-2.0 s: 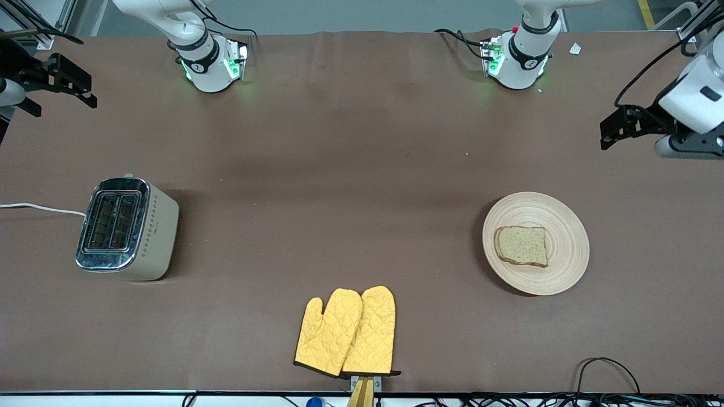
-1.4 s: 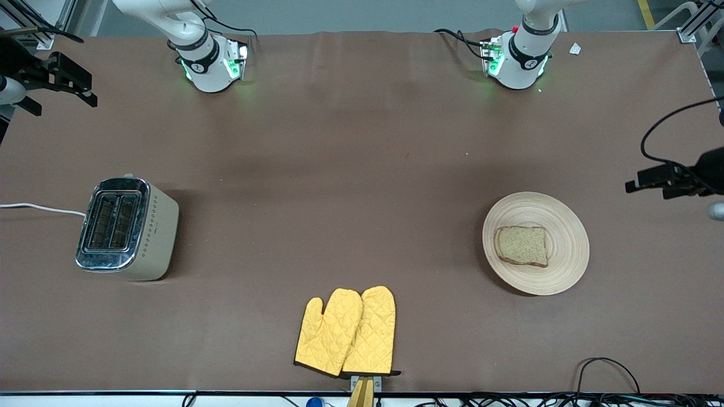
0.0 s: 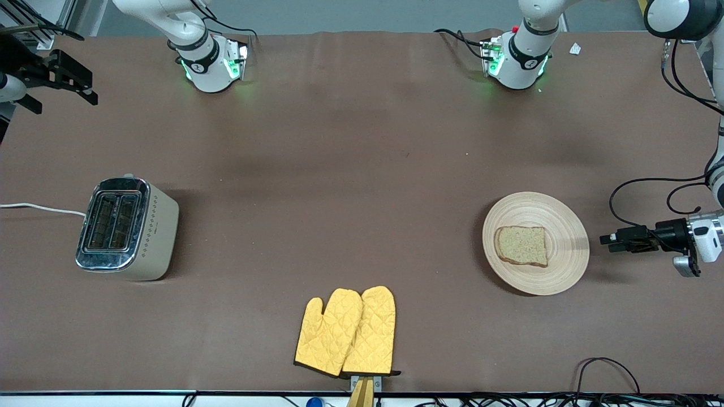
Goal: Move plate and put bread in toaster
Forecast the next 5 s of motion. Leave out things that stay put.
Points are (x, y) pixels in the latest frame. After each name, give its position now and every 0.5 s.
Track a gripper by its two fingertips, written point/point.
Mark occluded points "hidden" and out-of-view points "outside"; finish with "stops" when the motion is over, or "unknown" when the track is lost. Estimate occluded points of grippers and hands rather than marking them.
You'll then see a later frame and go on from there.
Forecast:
round wooden plate: (535, 243) (535, 243) (535, 243) (535, 243) (530, 242) (497, 235) (443, 223) (390, 217) (361, 219) stops
slice of bread: (521, 245) (521, 245) (521, 245) (521, 245) (514, 243) (482, 235) (430, 222) (379, 217) (349, 221) stops
robot's left gripper: (602, 241)/(610, 249) (590, 242)/(596, 249) (584, 243)/(589, 248) (582, 245)/(583, 246) (582, 247)/(583, 248) (553, 248)/(554, 249) (500, 242)/(500, 244) (430, 235)/(432, 237) (404, 231)/(405, 232) (398, 231)/(403, 234) (426, 250)/(439, 255)
robot's right gripper: (44, 109)/(95, 101) (44, 109)/(95, 101) (44, 109)/(95, 101) (44, 109)/(95, 101) (44, 109)/(95, 101) (44, 109)/(95, 100) (44, 109)/(96, 100) (112, 131)/(160, 123) (213, 211)/(249, 206) (279, 243)/(311, 241) (289, 239)/(319, 239)

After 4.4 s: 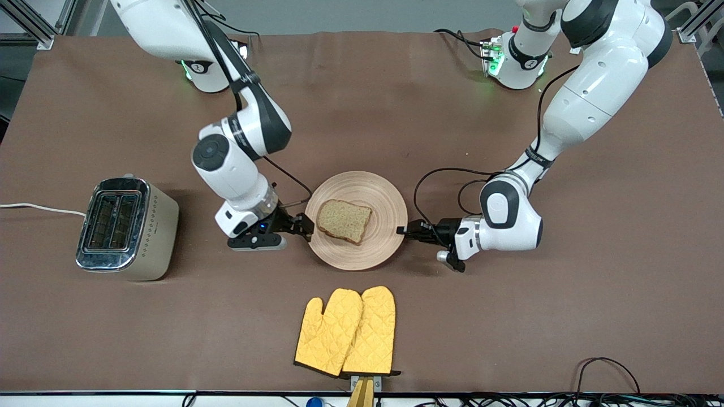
robot's left gripper: (397, 230)/(401, 233) (421, 246)/(433, 252) (494, 265)/(509, 267) (549, 246)/(573, 244) (597, 208)/(637, 205) (641, 165)/(688, 159) (636, 164)/(683, 158) stops
robot's right gripper: (276, 240)/(308, 239) (288, 239)/(318, 240) (290, 235)/(321, 236) (313, 205)/(341, 210) (313, 209)/(333, 213) (314, 209)/(331, 213) (310, 213)/(326, 219) (312, 214)/(328, 220) (314, 213)/(329, 218) (320, 212)/(332, 217) (319, 216)/(328, 219)

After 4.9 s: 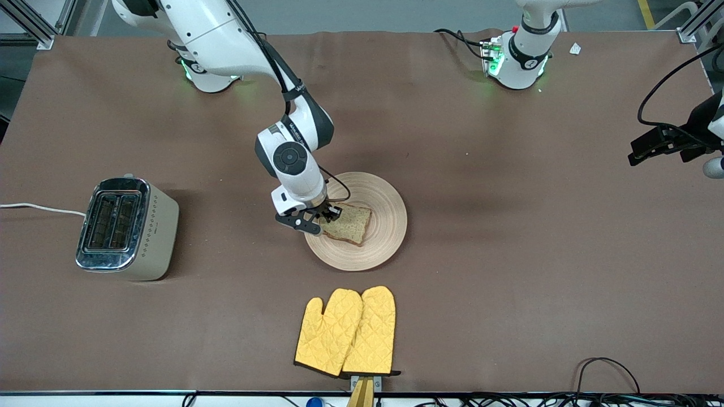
slice of bread: (345, 224) (347, 226) (341, 237) (256, 217) (159, 207) (67, 203) (63, 215) (76, 217) (90, 217) (102, 220) (108, 222)
robot's left gripper: (633, 161)/(680, 158) (631, 161)/(679, 158) (632, 161)/(679, 158) (632, 161)/(679, 158) (632, 161)/(679, 158) (632, 162)/(679, 159) (632, 162)/(680, 159) (633, 162)/(680, 159) (637, 161)/(685, 158) (647, 162)/(694, 157) (643, 172)/(690, 167)
robot's right gripper: (319, 216)/(329, 219) (323, 218)/(325, 218) (324, 223)/(325, 223) (240, 197)/(242, 197) (109, 191)/(111, 191) (50, 211)/(53, 211) (50, 224)/(53, 224) (65, 225)/(68, 225) (77, 221)/(79, 221) (87, 223)/(89, 223) (104, 228)/(114, 228)

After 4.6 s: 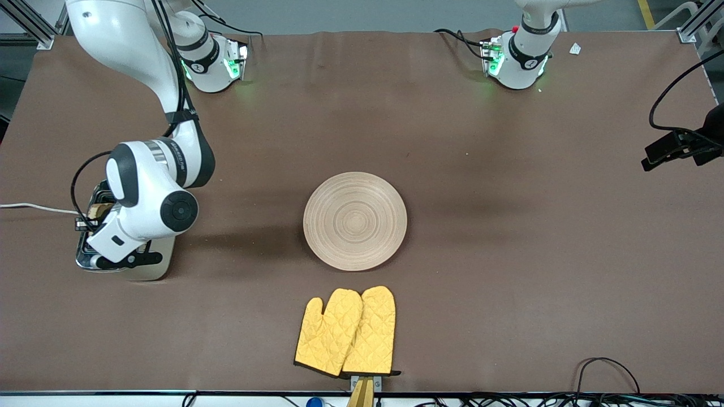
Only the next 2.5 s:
robot's left gripper: (646, 167)/(694, 162) (643, 172)/(690, 167) (641, 172)/(688, 168) (645, 169)/(694, 166) (625, 169)/(675, 168) (615, 156)/(666, 156)
robot's right gripper: (91, 227)/(94, 227) (105, 228)/(123, 229) (107, 208)/(155, 213) (9, 146)/(65, 152) outside/(36, 135) outside/(44, 120)

